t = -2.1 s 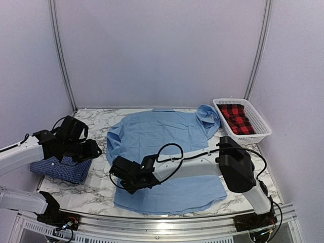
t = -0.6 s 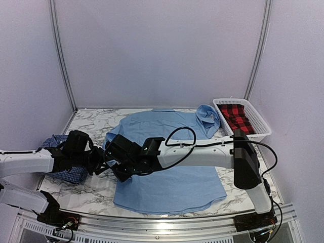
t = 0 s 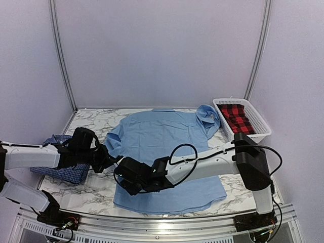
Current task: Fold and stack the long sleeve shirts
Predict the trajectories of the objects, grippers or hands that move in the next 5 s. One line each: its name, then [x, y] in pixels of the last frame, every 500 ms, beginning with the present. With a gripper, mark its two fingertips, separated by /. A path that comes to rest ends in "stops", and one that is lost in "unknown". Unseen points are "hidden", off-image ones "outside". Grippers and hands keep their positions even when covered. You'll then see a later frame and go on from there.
light blue long sleeve shirt: [166, 159] [166, 159] [166, 159] [166, 159] [167, 157] [168, 159] [170, 161] [170, 161] [169, 159] [166, 153] [167, 150]
robot's left gripper: [117, 161]/[117, 161] [118, 159]/[118, 159] [117, 157]/[117, 157] [113, 144]/[117, 138] [99, 121]/[104, 113] [107, 134]/[112, 128] [125, 128]/[129, 124] [138, 126]/[142, 123] [127, 123]/[131, 120] [118, 127]/[121, 123] [117, 159]/[123, 156]
robot's right gripper: [126, 184]/[138, 173] [117, 176]/[129, 165] [123, 172]/[127, 168] [125, 161]/[125, 161] [127, 106]/[127, 106] [150, 92]/[150, 92] [178, 135]/[178, 135] [178, 145]/[179, 145] [143, 92]/[143, 92] [121, 81]/[121, 81] [145, 64]/[145, 64]

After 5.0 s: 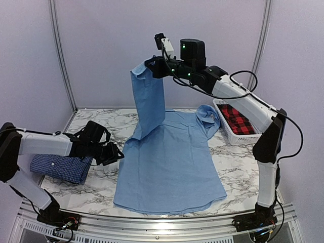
light blue long sleeve shirt: [167, 150] [167, 148] [168, 145] [173, 144] [177, 148] [178, 155] [179, 160] stops
robot's left gripper: [117, 159]/[123, 156] [114, 191]/[122, 189] [125, 192]/[125, 192] [151, 190]/[151, 190] [158, 196]/[162, 197] [154, 183]/[167, 185] [149, 171]/[153, 170] [160, 205]/[162, 205] [148, 189]/[153, 188] [132, 170]/[136, 168] [132, 172]/[136, 170]
robot's right gripper: [145, 64]/[145, 64] [143, 52]/[143, 52] [145, 47]/[145, 47] [161, 43]/[161, 43] [174, 56]/[174, 56] [176, 81]/[176, 81] [167, 126]/[167, 126] [175, 149]/[175, 149] [171, 172]/[171, 172] [165, 195]/[165, 195] [163, 200]/[163, 199]

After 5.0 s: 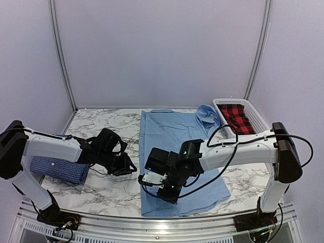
light blue long sleeve shirt: [179, 161] [179, 161] [179, 161] [179, 161] [177, 160] [167, 154] [162, 151] [161, 151] [161, 151] [160, 154] [154, 159]
robot's left gripper: [132, 172]/[136, 170] [134, 162]/[139, 159] [138, 124]/[146, 122] [141, 126]/[147, 124] [139, 125]/[139, 125] [132, 121]/[132, 121] [127, 118]/[132, 115] [127, 109]/[133, 105] [142, 156]/[150, 154] [138, 171]/[145, 170] [124, 172]/[131, 171]
robot's right gripper: [163, 200]/[163, 199] [159, 203]/[163, 193] [171, 156]/[180, 152] [186, 142]/[194, 141] [197, 152]/[206, 152] [203, 162]/[212, 162] [201, 179]/[207, 179] [206, 187]/[206, 187] [208, 172]/[213, 172] [201, 166]/[208, 166] [205, 147]/[212, 149]

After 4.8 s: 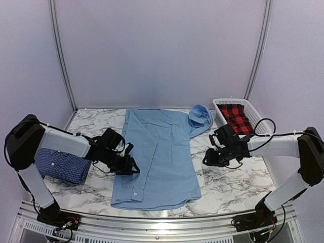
light blue long sleeve shirt: [157, 158] [149, 159] [148, 159] [148, 159] [148, 159] [149, 159] [149, 158] [149, 158] [149, 157] [148, 155] [145, 152]
robot's left gripper: [131, 174]/[138, 173] [120, 172]/[127, 170] [122, 163]/[130, 162] [131, 162]/[140, 162] [151, 172]/[160, 174] [178, 187]/[186, 189] [182, 202]/[189, 205] [183, 202]/[185, 203] [184, 200]/[184, 200] [179, 183]/[179, 183] [144, 189]/[144, 189]
robot's right gripper: [203, 162]/[210, 162] [199, 123]/[207, 123] [183, 118]/[195, 115] [187, 126]/[195, 124] [193, 119]/[193, 119] [204, 100]/[204, 100] [209, 101]/[209, 101] [210, 103]/[210, 103] [211, 100]/[211, 100] [198, 76]/[198, 76] [159, 69]/[159, 69]

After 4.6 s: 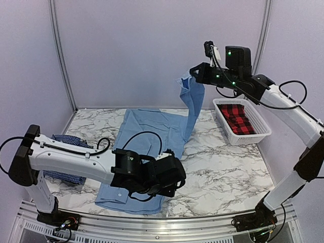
light blue long sleeve shirt: [147, 154] [144, 151] [141, 148] [136, 147] [133, 150] [130, 155] [127, 160] [122, 169] [135, 170] [146, 170] [146, 170]
robot's left gripper: [170, 185]/[170, 185] [137, 192]/[137, 192] [119, 194]/[119, 194] [111, 194]/[111, 194] [105, 197]/[105, 197] [102, 199]/[102, 199] [94, 198]/[102, 196] [120, 196]/[124, 196] [151, 201]/[153, 201] [165, 189]/[169, 190] [129, 161]/[137, 157]
robot's right gripper: [190, 71]/[190, 71] [152, 68]/[152, 68] [134, 56]/[134, 56] [125, 57]/[125, 57] [122, 54]/[122, 54] [123, 87]/[123, 87] [128, 101]/[128, 101] [145, 140]/[145, 140] [159, 148]/[159, 148] [170, 136]/[170, 136] [156, 132]/[156, 132]

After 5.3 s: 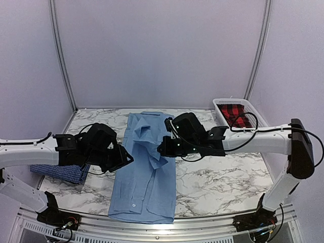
robot's left gripper: [125, 163]/[133, 160] [126, 168]/[134, 164] [130, 172]/[137, 168] [129, 174]/[137, 170] [128, 176]/[135, 173] [124, 177]/[131, 173] [123, 177]/[130, 173] [123, 180]/[130, 176] [124, 183]/[132, 179] stops
robot's right gripper: [158, 149]/[158, 149] [176, 149]/[176, 149] [167, 159]/[167, 159] [171, 168]/[179, 174] [145, 179]/[159, 175] [159, 187]/[159, 187] [145, 164]/[145, 164] [168, 198]/[170, 200] [160, 184]/[170, 184] [168, 186]/[180, 184] [161, 196]/[169, 194]

